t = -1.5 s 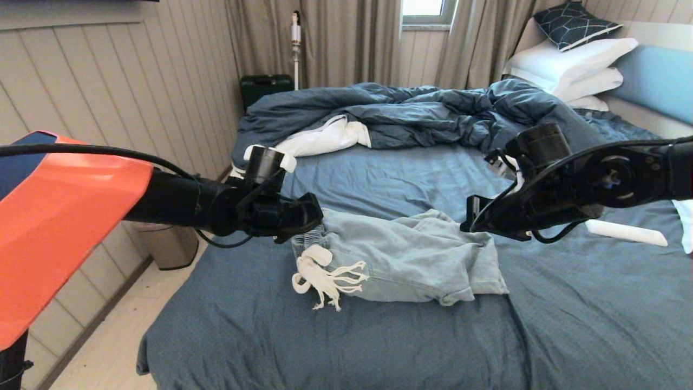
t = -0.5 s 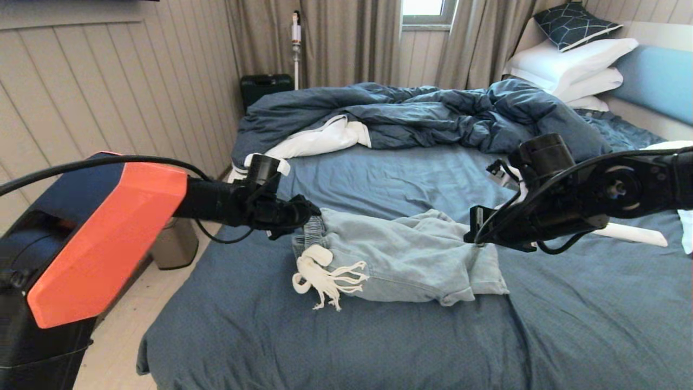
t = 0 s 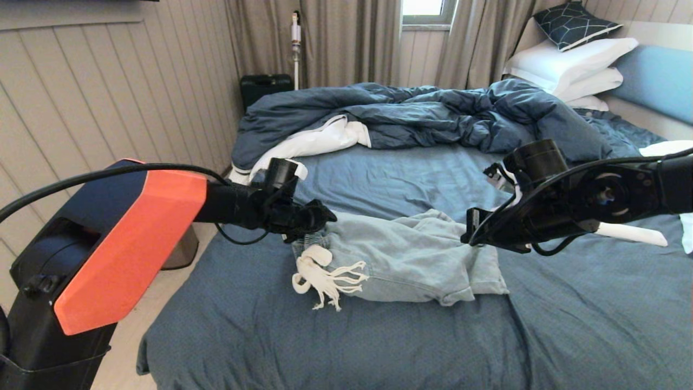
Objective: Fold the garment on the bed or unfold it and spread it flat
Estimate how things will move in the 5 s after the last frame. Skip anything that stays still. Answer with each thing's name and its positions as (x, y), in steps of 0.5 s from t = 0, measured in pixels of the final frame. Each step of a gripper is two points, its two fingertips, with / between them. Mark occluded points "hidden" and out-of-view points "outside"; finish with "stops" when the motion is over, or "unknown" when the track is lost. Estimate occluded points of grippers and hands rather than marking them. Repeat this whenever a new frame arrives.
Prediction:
light blue jeans: (396, 259) (396, 265) (396, 271) (396, 277) (393, 284) (391, 292) (388, 295) stops
robot's left gripper: (307, 233)/(333, 218) (325, 232)/(327, 231) (321, 255)/(323, 254) (353, 335)/(355, 335) outside (338, 388)/outside (320, 352)/(372, 370) (264, 254)/(319, 254) (259, 248)/(306, 238) (269, 274)/(312, 267) (292, 297)/(337, 295)
robot's right gripper: (464, 239)/(465, 240) (466, 246)/(468, 246) (476, 249)/(477, 249) (482, 250)/(484, 251) (479, 253)/(480, 254) (478, 255)/(479, 256) (477, 255)/(479, 255) (473, 251)/(475, 252) (458, 236)/(460, 237) (456, 240)/(457, 240) (456, 243)/(458, 243)

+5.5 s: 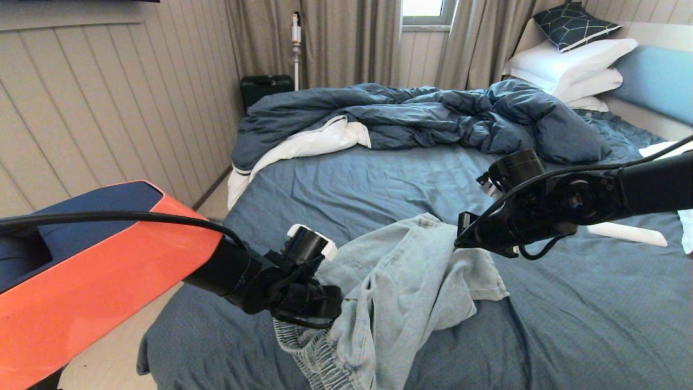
light blue jeans: (388, 297) (386, 292) (361, 270) (340, 257) stops
robot's left gripper: (313, 308)/(343, 309) (328, 286)/(330, 286) (291, 223)/(292, 223) (272, 205)/(274, 205) (260, 212)/(275, 211) (242, 207)/(273, 205) (269, 228)/(305, 230) (262, 257)/(303, 264) (259, 269)/(308, 282) (219, 249)/(275, 253) (188, 247)/(247, 246)
robot's right gripper: (457, 244)/(458, 244) (454, 242)/(455, 242) (454, 242)/(455, 242) (452, 244)/(454, 244) (451, 246)/(453, 246) (451, 246)/(452, 246) (452, 245)/(453, 246) (448, 246)/(450, 246) (436, 243)/(437, 243) (428, 232)/(430, 232) (408, 223)/(430, 228)

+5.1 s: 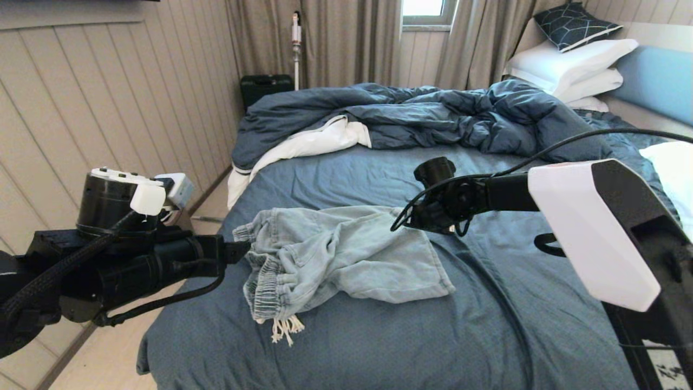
robot's left gripper: (189, 246)/(248, 245) (195, 249)/(252, 248) (199, 253)/(255, 252) (199, 255)/(255, 255) (201, 256)/(256, 256) (203, 257)/(258, 256) (203, 259)/(258, 258) (203, 262)/(258, 261) (201, 265)/(257, 264) stops
robot's right gripper: (406, 223)/(430, 227) (395, 233)/(421, 236) (406, 233)/(409, 233) (401, 230)/(424, 233) (390, 226)/(424, 229) (397, 229)/(410, 230) (403, 226)/(411, 226) (396, 225)/(425, 225) (394, 225)/(424, 226) (408, 228)/(409, 228) (409, 221)/(410, 221)

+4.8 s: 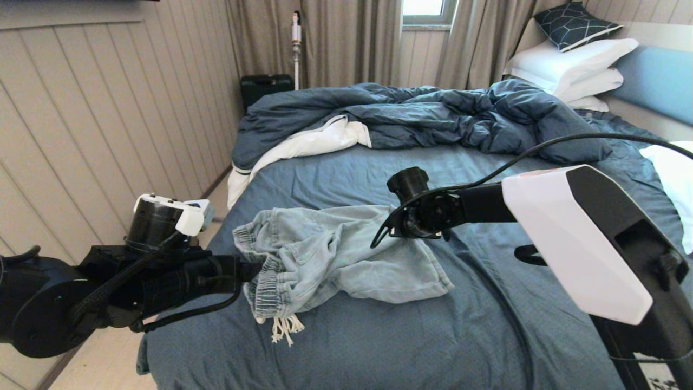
light blue jeans: (337, 258) (338, 258) (340, 262) (348, 272) (357, 297) (361, 307) stops
robot's left gripper: (204, 268)/(259, 266) (202, 270)/(257, 268) (194, 272)/(251, 270) (185, 275)/(244, 273) (185, 278)/(244, 276) (184, 281)/(243, 279) (184, 279)/(243, 276) (200, 249)/(244, 244) (216, 228)/(217, 228) (223, 243)/(224, 242) (241, 249)/(262, 242)
robot's right gripper: (408, 228)/(409, 228) (414, 218)/(416, 218) (438, 268)/(440, 268) (465, 322)/(466, 321) (523, 382)/(525, 382) outside outside (493, 294)/(525, 291) (439, 212)/(441, 212) (423, 218)/(425, 218) (410, 214)/(434, 220)

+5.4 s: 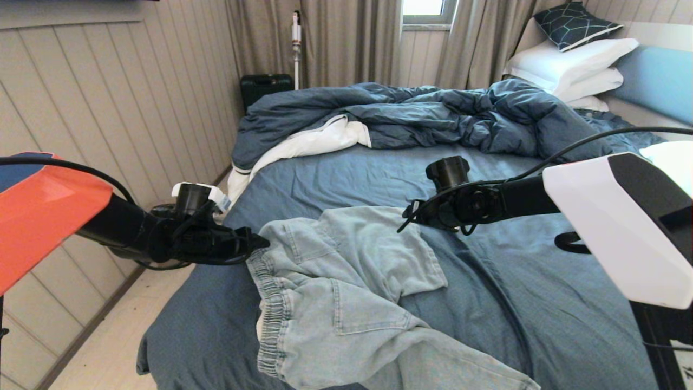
light blue jeans: (360, 308) (360, 308) (355, 303) (351, 298) (346, 292) (344, 292) (341, 292) (339, 283) (339, 269) (341, 260) (344, 260)
robot's left gripper: (239, 254)/(268, 245) (236, 258)/(270, 248) (253, 254)/(274, 247) (266, 232)/(267, 231) (260, 204)/(261, 203) (251, 205)/(252, 205) (245, 210)/(246, 209) (240, 199)/(241, 199) (238, 179)/(240, 179) (237, 165)/(238, 165) (241, 177)/(242, 177)
robot's right gripper: (405, 214)/(437, 221) (402, 216)/(438, 224) (400, 219)/(438, 227) (400, 220)/(437, 228) (399, 222)/(436, 231) (393, 227)/(430, 235) (394, 230)/(400, 231) (420, 217)/(423, 217) (430, 200)/(432, 200) (441, 194)/(444, 194) (441, 200)/(444, 200)

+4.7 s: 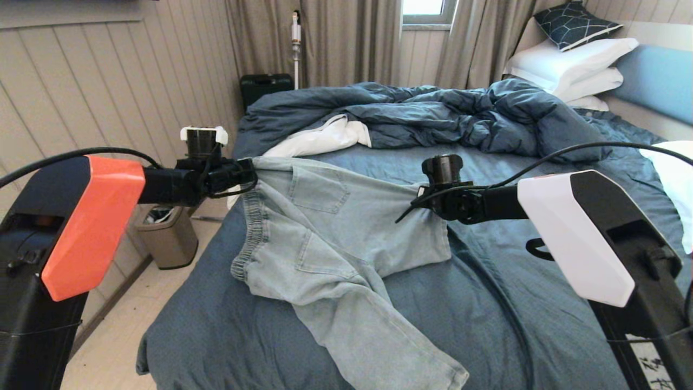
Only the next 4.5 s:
robot's left gripper: (240, 169)/(241, 169) (237, 184)/(242, 183) (219, 186)/(244, 183) (203, 184)/(236, 179) (199, 187)/(234, 181) (222, 191)/(255, 181) (215, 191)/(249, 180) (195, 192)/(231, 179) (185, 224)/(214, 214) (237, 267)/(238, 267)
robot's right gripper: (442, 196)/(445, 197) (440, 203)/(443, 204) (440, 205)/(443, 206) (440, 206)/(442, 206) (440, 206)/(443, 206) (440, 205)/(442, 206) (436, 204)/(447, 206) (431, 200)/(459, 205) (432, 203)/(455, 207) (410, 221)/(411, 221)

